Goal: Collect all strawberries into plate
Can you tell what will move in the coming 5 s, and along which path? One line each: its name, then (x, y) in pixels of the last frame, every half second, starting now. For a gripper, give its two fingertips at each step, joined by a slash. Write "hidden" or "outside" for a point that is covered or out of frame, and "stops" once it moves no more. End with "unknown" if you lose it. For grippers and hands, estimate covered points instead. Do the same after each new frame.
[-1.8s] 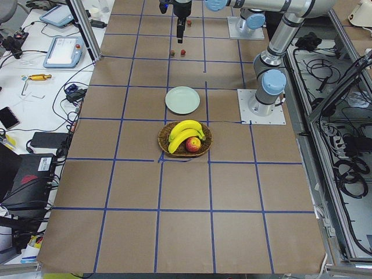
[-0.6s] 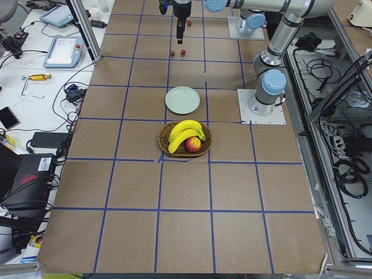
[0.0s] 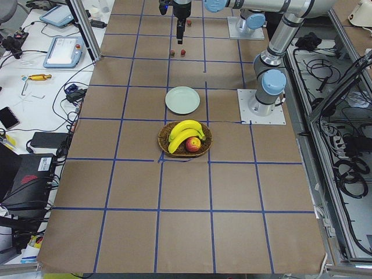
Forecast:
red strawberry: (189, 23) (189, 23) (189, 23) (189, 23) (189, 23) (189, 23) (189, 23) (189, 23) hidden hidden (173, 50)
robot's right gripper: outside outside (180, 3)/outside (184, 14)/(183, 7) (189, 25)/(188, 18) (191, 27)/(190, 20) (191, 26)/(190, 21) (191, 25)/(191, 23) (186, 22)/(186, 19) (180, 27)/(180, 24) (175, 42)/(175, 39)

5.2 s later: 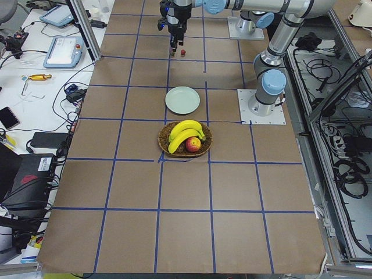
red strawberry: (173, 50) (179, 59) (183, 65) (183, 66) (184, 67) (184, 67) (184, 67) (184, 67) (184, 67) hidden hidden
red strawberry: (183, 52) hidden hidden hidden hidden (183, 52) (183, 52) (183, 52) (179, 51) (180, 58) (182, 65)
robot's right gripper: (174, 50)/(175, 47) (182, 65)/(183, 62) (184, 68)/(186, 64) (179, 60)/(180, 52) (183, 55)/(182, 46) (186, 57)/(185, 49) (185, 58)/(184, 50) (185, 56)/(184, 53) (180, 55)/(180, 52) (178, 60)/(179, 58) (182, 73)/(183, 71)

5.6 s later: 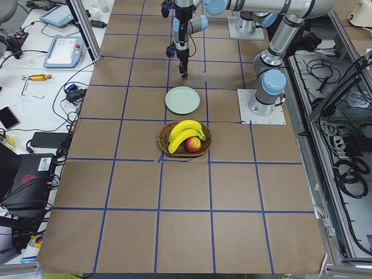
red strawberry: (172, 53) (172, 53) (172, 53) (172, 53) (172, 53) (172, 53) (172, 53) (171, 52) (173, 59) (175, 68) (172, 71)
robot's right gripper: (184, 77)/(186, 72) (177, 67)/(180, 59) (172, 57)/(174, 48) (172, 53)/(175, 45) (172, 55)/(175, 47) (172, 56)/(175, 49) (173, 55)/(174, 52) (170, 56)/(172, 53) (174, 65)/(175, 63) (180, 73)/(181, 71) (178, 73)/(181, 69)

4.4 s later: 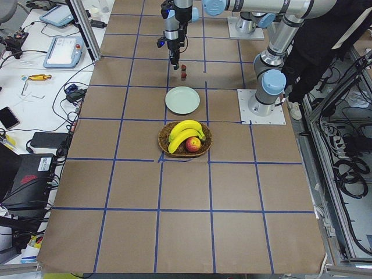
red strawberry: (176, 67) (173, 70) (170, 74) (168, 77) stops
robot's right gripper: (177, 72)/(179, 70) (180, 74)/(182, 71) (173, 69)/(177, 63) (170, 43)/(174, 37) (170, 15)/(173, 8) (178, 2)/outside outside outside outside outside outside

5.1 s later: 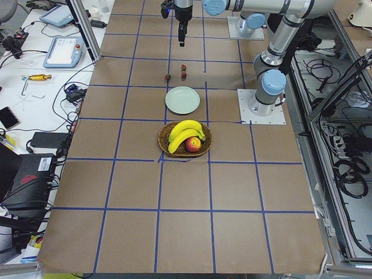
red strawberry: (168, 77) (168, 77) (168, 77) (168, 77) (168, 77) (168, 77) (168, 77) (169, 77) (171, 78) (173, 79) (177, 87)
robot's left gripper: (182, 47)/(185, 35) (183, 48)/(185, 36) (180, 57)/(181, 46) (168, 66)/(169, 55) (162, 74)/(164, 63) (163, 79)/(164, 69) (166, 81)/(167, 71) (168, 81)/(169, 75) (169, 80)/(169, 76) (173, 82)/(174, 79) (186, 93)/(188, 90)

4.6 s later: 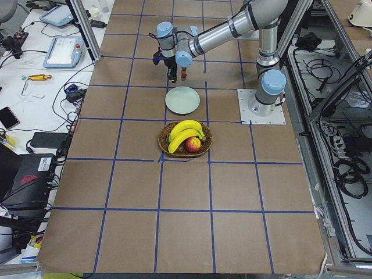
red strawberry: (184, 75) (184, 75) (184, 75) (184, 75) (184, 75) (184, 75) (182, 77) (180, 79) (180, 84) (185, 93) (190, 102)
red strawberry: (173, 79) (179, 90) (184, 102) (187, 108) stops
robot's left gripper: (176, 85)/(178, 81) (189, 96)/(190, 93) (185, 98)/(189, 88) (181, 84)/(182, 73) (182, 80)/(181, 70) (184, 81)/(182, 72) (184, 79)/(183, 76) (181, 80)/(181, 76) (180, 89)/(181, 85) (184, 97)/(186, 92) (180, 91)/(183, 81)

